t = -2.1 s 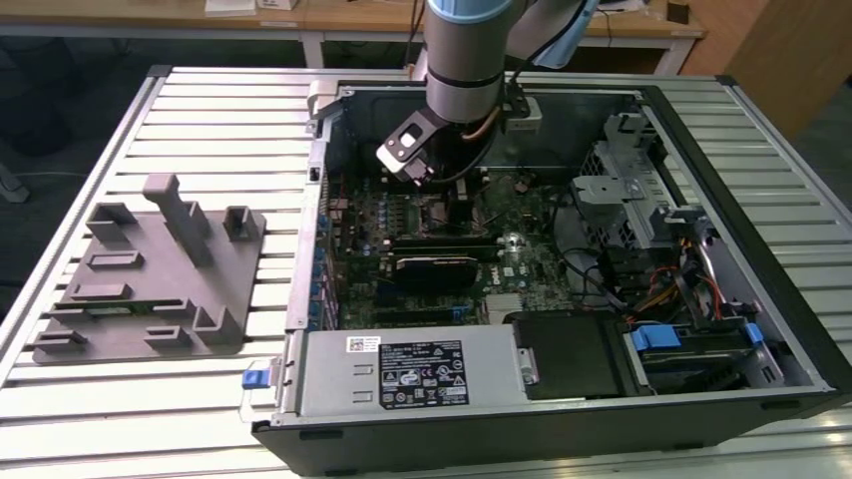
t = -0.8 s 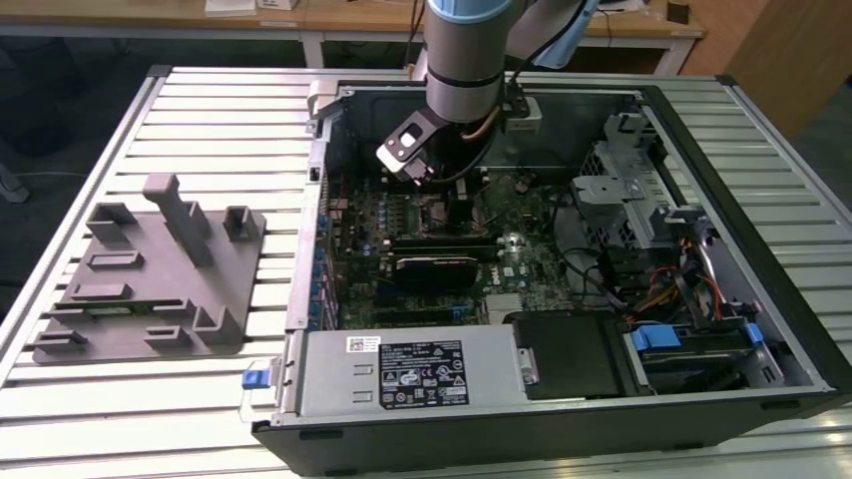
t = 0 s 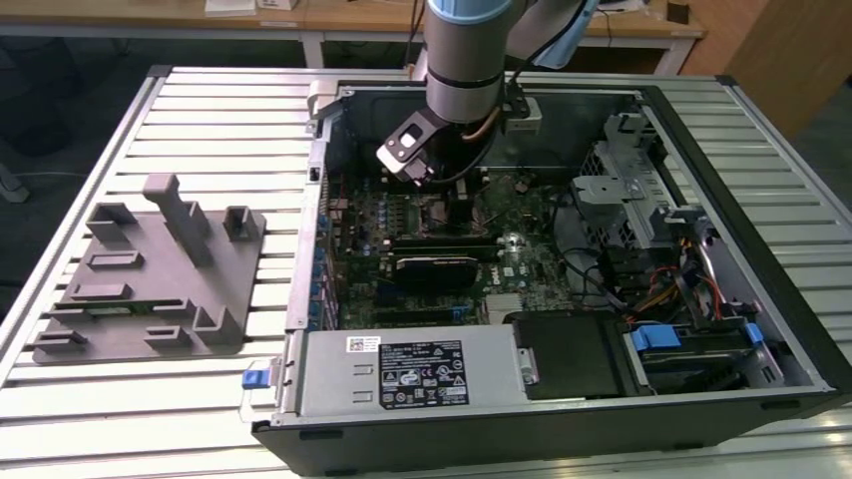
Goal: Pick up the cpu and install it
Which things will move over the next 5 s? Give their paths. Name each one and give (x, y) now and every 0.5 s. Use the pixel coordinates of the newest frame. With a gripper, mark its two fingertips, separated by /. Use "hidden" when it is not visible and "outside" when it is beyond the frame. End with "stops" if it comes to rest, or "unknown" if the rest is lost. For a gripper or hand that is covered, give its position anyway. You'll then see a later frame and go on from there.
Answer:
gripper: (452, 232)/(448, 205) (452, 232)/(448, 205) (453, 229)/(449, 202) (453, 226)/(449, 199) (453, 225)/(449, 198) (453, 224)/(449, 201) (452, 219)/(450, 207) stops

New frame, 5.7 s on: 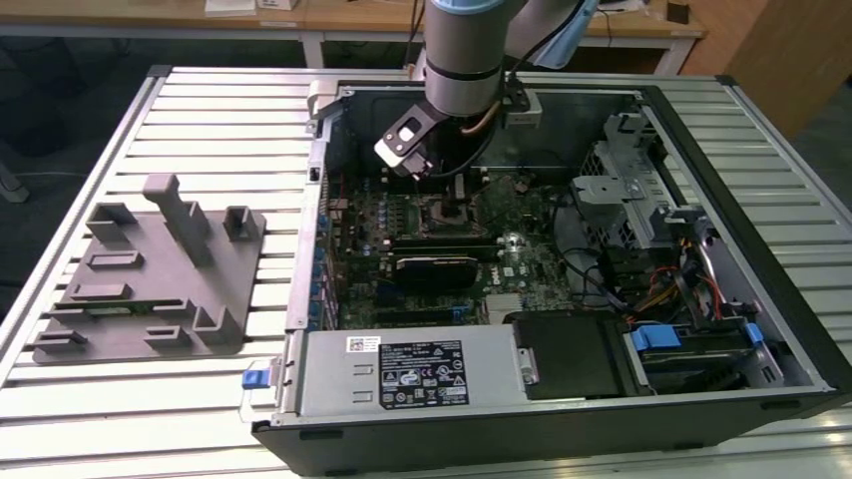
gripper: (449, 216)/(449, 216) (449, 217)/(449, 217) (449, 218)/(449, 217) (449, 218)/(449, 217) (449, 217)/(449, 216) (450, 214)/(450, 213) (450, 209)/(450, 209) (451, 205)/(451, 204) (452, 199)/(452, 199) (452, 193)/(452, 193) (453, 191)/(453, 191)

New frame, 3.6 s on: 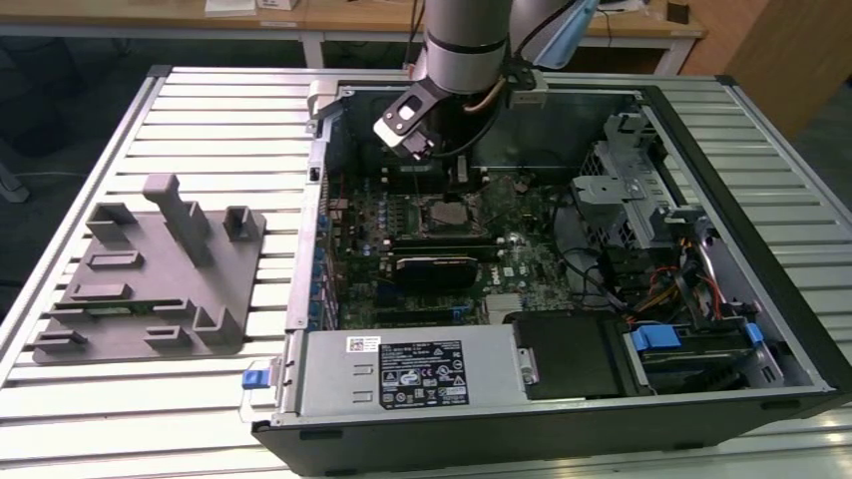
gripper: (451, 204)/(451, 203) (452, 198)/(452, 198) (453, 192)/(452, 192) (453, 191)/(453, 191) (453, 191)/(453, 191) (453, 191)/(453, 191) (458, 191)/(457, 191) (465, 191)/(465, 191) (472, 191)/(471, 191) (472, 189)/(472, 189) (473, 184)/(473, 183)

